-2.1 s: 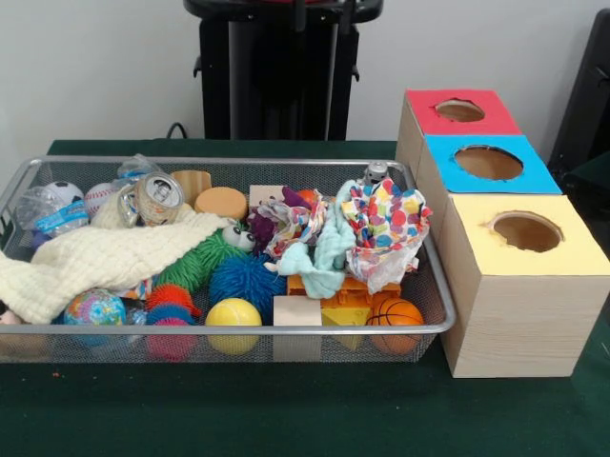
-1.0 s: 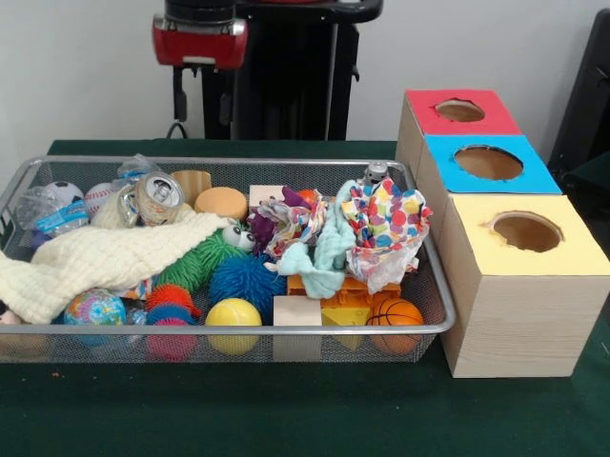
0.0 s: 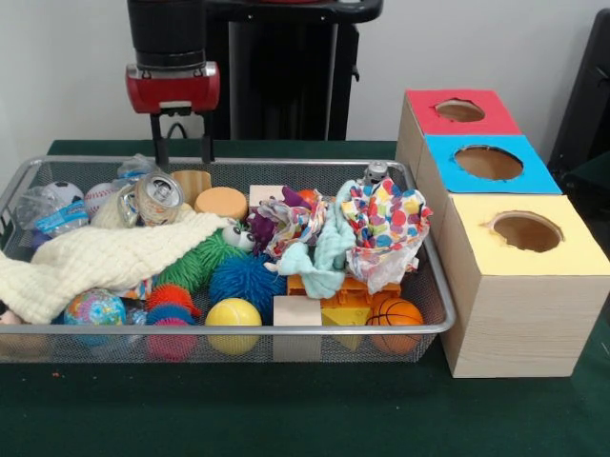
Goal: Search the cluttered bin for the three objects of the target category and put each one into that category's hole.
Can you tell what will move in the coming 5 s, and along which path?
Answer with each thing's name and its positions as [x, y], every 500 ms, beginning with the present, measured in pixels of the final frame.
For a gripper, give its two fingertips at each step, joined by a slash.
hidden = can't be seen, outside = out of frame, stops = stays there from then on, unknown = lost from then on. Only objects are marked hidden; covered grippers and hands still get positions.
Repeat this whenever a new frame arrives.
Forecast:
crushed aluminum can: [152, 200] [152, 200] [152, 200] [152, 200] [151, 204] [155, 200] [167, 192] [184, 182] [189, 179] stops
gripper: [198, 163]/[165, 166] [190, 177]/[155, 180] [168, 187]/[132, 189] [155, 195]/[119, 196] [154, 212]/[120, 214] [166, 222]/[132, 224] [178, 218]/[145, 220] [234, 196]/[203, 202] [287, 178]/[256, 188] [314, 159]/[283, 172] [283, 140]/[249, 151]

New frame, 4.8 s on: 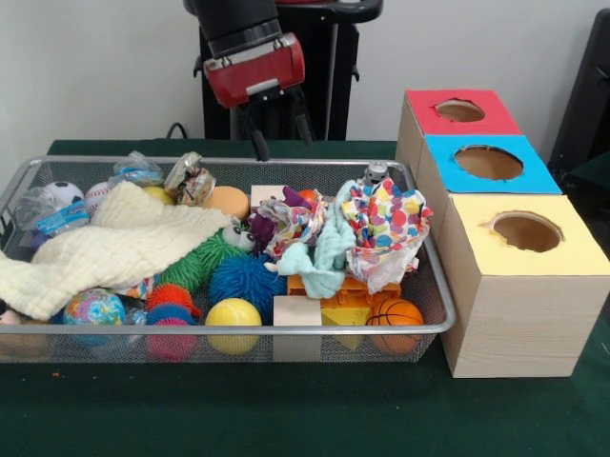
gripper: [300, 147]/[267, 159] [254, 133]/[219, 141] [215, 131]/[180, 137] [195, 135]/[161, 139] [179, 140]/[146, 144] [165, 147]/[133, 151] [149, 159]/[117, 162] [150, 177]/[118, 179] [151, 189]/[119, 192] stops

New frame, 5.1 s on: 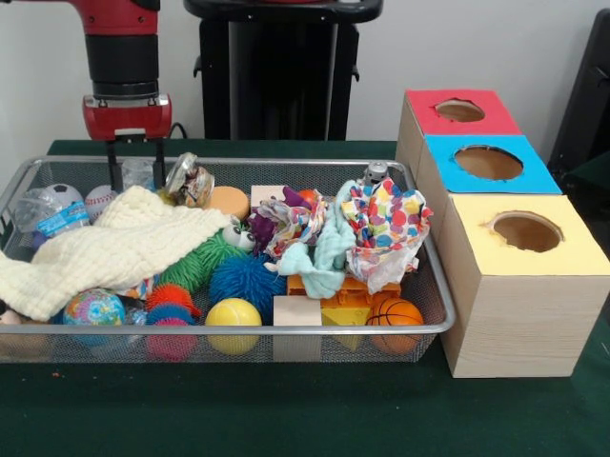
crushed clear plastic bottle with blue label: [138, 183] [132, 176] [119, 154] [122, 151] [151, 175] [144, 201] stops
gripper: [150, 189]/[121, 191] [144, 184]/[114, 186] [125, 160]/[99, 161] [123, 148]/[97, 150] [151, 126]/[145, 127] [242, 102]/[242, 102] [285, 96]/[285, 96] [273, 92]/[273, 92] [267, 95]/[228, 104] [234, 104]/[195, 110] [177, 123]/[137, 126]

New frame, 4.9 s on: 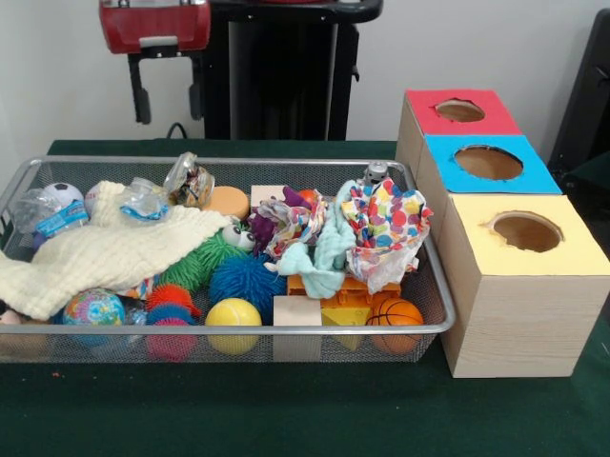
crushed clear plastic bottle with blue label: [144, 201] [144, 201] [144, 201] [144, 201] [144, 201] [145, 202] [150, 204] [151, 205] [152, 206] [153, 206] [157, 202]
gripper: [186, 120]/[146, 123] [155, 144]/[118, 146] [172, 170]/[137, 174] [194, 188]/[160, 193] [167, 190]/[133, 194] [137, 193]/[103, 196] [158, 204]/[125, 208] [159, 206]/[126, 210] [159, 209]/[126, 213] [161, 209]/[128, 213] [164, 205]/[132, 210]

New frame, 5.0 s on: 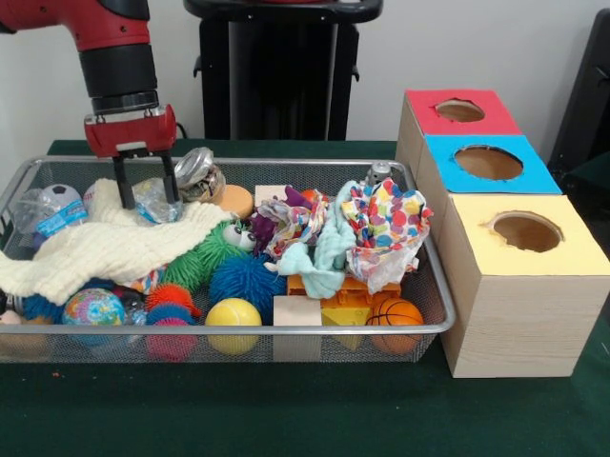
crushed aluminum can: [199, 175] [206, 175] [249, 174] [295, 173] [296, 173] [296, 173] [296, 173] [288, 173] stops
crushed clear plastic bottle with blue label: [157, 202] [163, 198] [205, 191] [242, 185] [245, 186] [246, 187] [246, 187] [230, 181] [218, 205] [216, 222] [216, 228]
gripper: [163, 205]/[132, 210] [169, 200]/[138, 206] [190, 195]/[160, 203] [249, 182]/[221, 193] [252, 183]/[225, 194] [252, 183]/[226, 194] [251, 184]/[226, 194] [235, 175]/[212, 184] [214, 164]/[194, 170] [216, 139]/[216, 139] [233, 128]/[233, 128]

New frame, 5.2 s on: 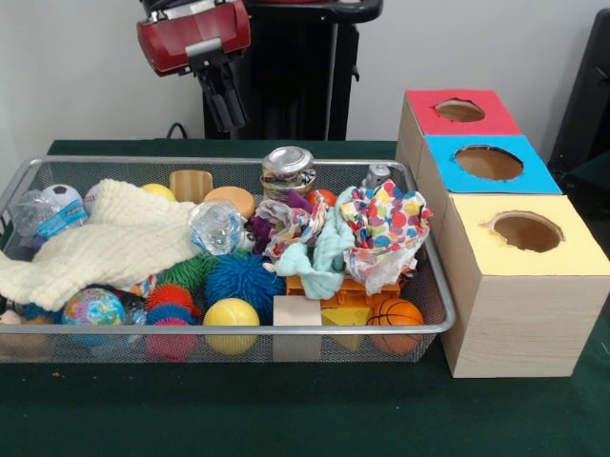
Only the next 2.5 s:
gripper: [231, 127]/[231, 127] [232, 127]/[232, 127] [233, 128]/[233, 128] [226, 128]/[197, 133] [217, 136]/[178, 140] [199, 176]/[161, 175]

